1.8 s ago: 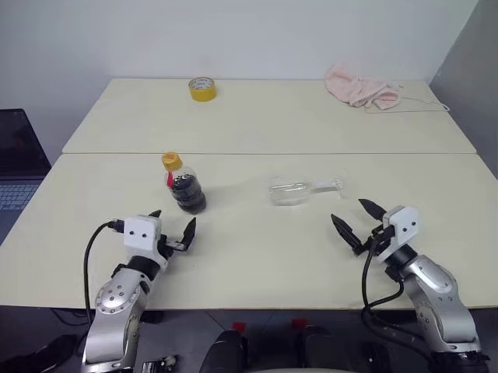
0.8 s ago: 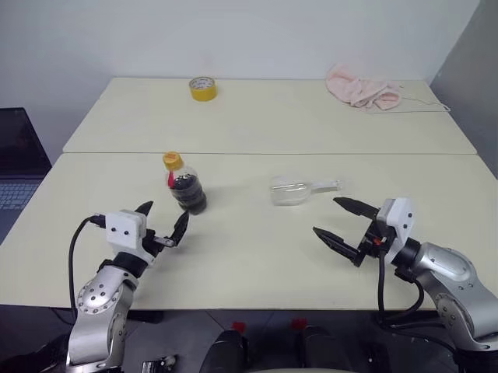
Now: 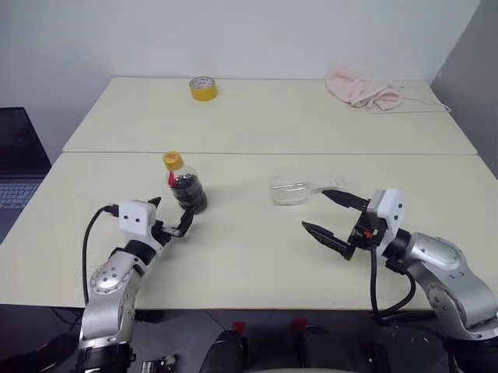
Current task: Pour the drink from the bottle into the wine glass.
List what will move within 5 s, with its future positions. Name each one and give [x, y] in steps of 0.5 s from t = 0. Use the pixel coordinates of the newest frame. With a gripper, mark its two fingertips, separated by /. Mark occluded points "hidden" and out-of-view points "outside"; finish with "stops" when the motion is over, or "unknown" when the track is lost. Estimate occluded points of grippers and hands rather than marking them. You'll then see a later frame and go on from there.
bottle of dark drink: [186, 187] [188, 184] [188, 184] [188, 184] [189, 189] [195, 191] [202, 191] [209, 192] [210, 193] [210, 193] [204, 194]
yellow bottle cap: [173, 161] [174, 158] [174, 158] [174, 158] [179, 163] [186, 165] [193, 165] [202, 165] [203, 165] [203, 165] [195, 167]
left gripper: [161, 197]/[195, 205] [172, 192]/[203, 201] [177, 187]/[208, 194] [179, 180]/[211, 188] [177, 183]/[208, 188] [182, 185]/[212, 190] [189, 186]/[218, 191] [195, 186]/[224, 193] [196, 187]/[225, 193] [196, 188]/[226, 194] [191, 189]/[220, 195]
right gripper: [302, 222]/[321, 191] [301, 221]/[319, 188] [300, 218]/[319, 185] [299, 216]/[317, 184] [296, 209]/[315, 177] [266, 195]/[287, 165] [229, 181]/[253, 153] [193, 169]/[219, 141] [193, 168]/[210, 150] [193, 168]/[204, 155] [185, 171]/[192, 157]

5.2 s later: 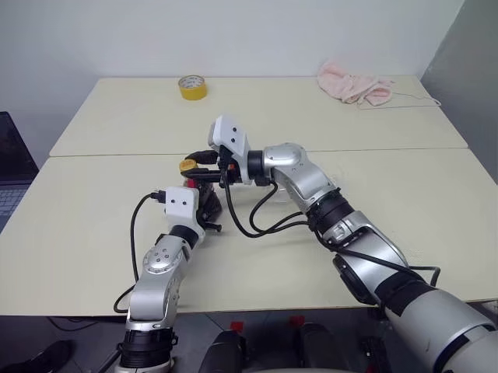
yellow bottle cap: [189, 168] [198, 169] [200, 169] [200, 169] [200, 169] [201, 169] [199, 162] [202, 163] [203, 164] [205, 166] [204, 168]
right gripper: [180, 173]/[184, 158] [198, 181]/[213, 152] [196, 178]/[218, 150] [188, 176]/[216, 152] [191, 171]/[206, 157] [192, 171]/[203, 159] [189, 162]/[195, 152] [203, 167]/[212, 148] [199, 170]/[218, 140] [187, 172]/[211, 145] [195, 170]/[218, 145]

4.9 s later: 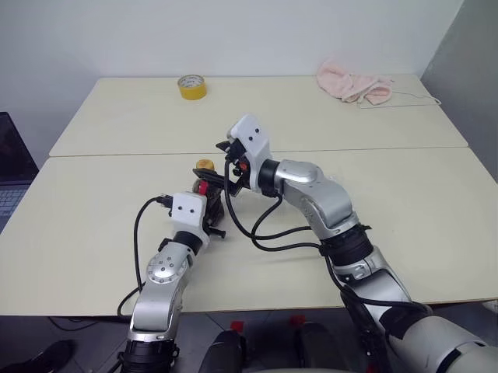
right gripper: [192, 169]/[216, 145] [208, 171]/[230, 145] [212, 178]/[231, 150] [191, 172]/[214, 145] [210, 167]/[233, 143] [230, 162]/[252, 141] [204, 171]/[226, 145] [196, 172]/[218, 145] [197, 170]/[219, 144] [224, 164]/[247, 141] [209, 172]/[232, 149]

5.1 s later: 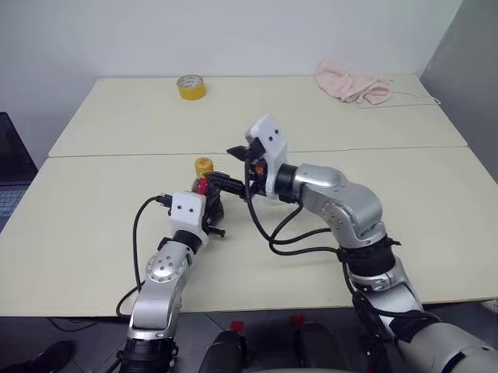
bottle of dark drink: [207, 194] [207, 194] [207, 194] [207, 194] [206, 194] [208, 195] [208, 195] [208, 195] [201, 192] [190, 187] [191, 190]
yellow bottle cap: [204, 166] [204, 166] [205, 166] [204, 167] [203, 160] [206, 153] [281, 186] [355, 219] hidden hidden hidden
left gripper: [192, 193]/[220, 197] [192, 193]/[220, 197] [193, 193]/[221, 197] [192, 193]/[220, 197] [192, 192]/[220, 196] [193, 193]/[221, 197] [193, 193]/[221, 197] [193, 193]/[222, 197] [186, 190]/[214, 194] [174, 185]/[203, 189] [177, 185]/[211, 190]
right gripper: [203, 174]/[226, 151] [190, 171]/[216, 149] [192, 167]/[204, 154] [191, 169]/[199, 156] [191, 161]/[199, 151] [194, 153]/[202, 145] [269, 184]/[279, 177] [344, 215]/[356, 210] [333, 222]/[349, 205] [292, 214]/[308, 181] [275, 217]/[289, 181]

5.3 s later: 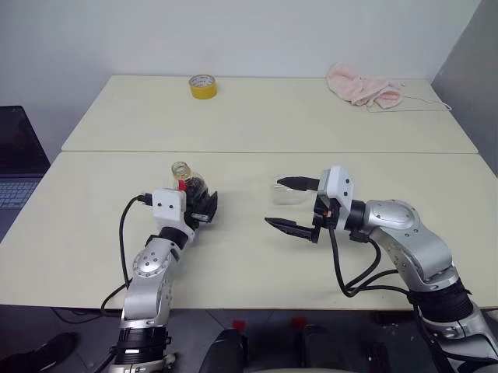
clear wine glass: [305, 189] [305, 189] [305, 189] [305, 189] [305, 189] [305, 189] [305, 189] [306, 188] [306, 180] [302, 167] [292, 169]
left gripper: [180, 186]/[216, 191] [179, 190]/[216, 196] [178, 197]/[213, 204] [190, 209]/[221, 225] [210, 209]/[238, 231] [234, 201]/[258, 226] [248, 206]/[268, 234] [250, 204]/[271, 231] [252, 202]/[273, 229] [248, 202]/[270, 228] [238, 203]/[260, 227]
right gripper: [265, 218]/[277, 181] [265, 219]/[277, 182] [270, 222]/[281, 184] [278, 224]/[288, 186] [289, 221]/[302, 184] [304, 210]/[320, 177] [322, 202]/[337, 170] [319, 195]/[329, 171] [318, 187]/[324, 170] [312, 181]/[319, 174] [294, 191]/[304, 188]

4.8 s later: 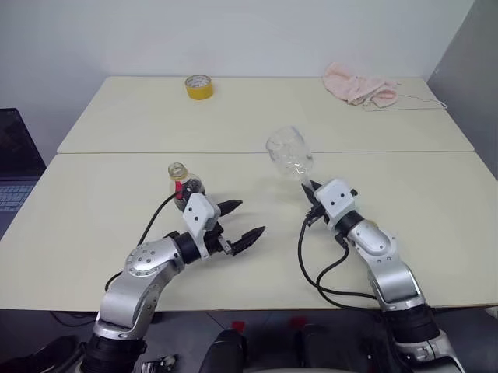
clear wine glass: [296, 162] [286, 176] [277, 186] [286, 188] [280, 189] stops
left gripper: [243, 201]/[265, 226] [234, 205]/[257, 229] [229, 208]/[253, 231] [226, 208]/[250, 232] [225, 208]/[249, 232] [212, 211]/[240, 231] [182, 214]/[216, 230] [170, 201]/[204, 215] [177, 195]/[213, 207] [181, 192]/[212, 202] [180, 191]/[208, 200]
right gripper: [301, 183]/[310, 180] [285, 197]/[296, 193] [270, 205]/[283, 202] [262, 215]/[284, 203] [268, 220]/[291, 198] [277, 233]/[295, 206] [283, 244]/[298, 210] [281, 243]/[294, 206] stops

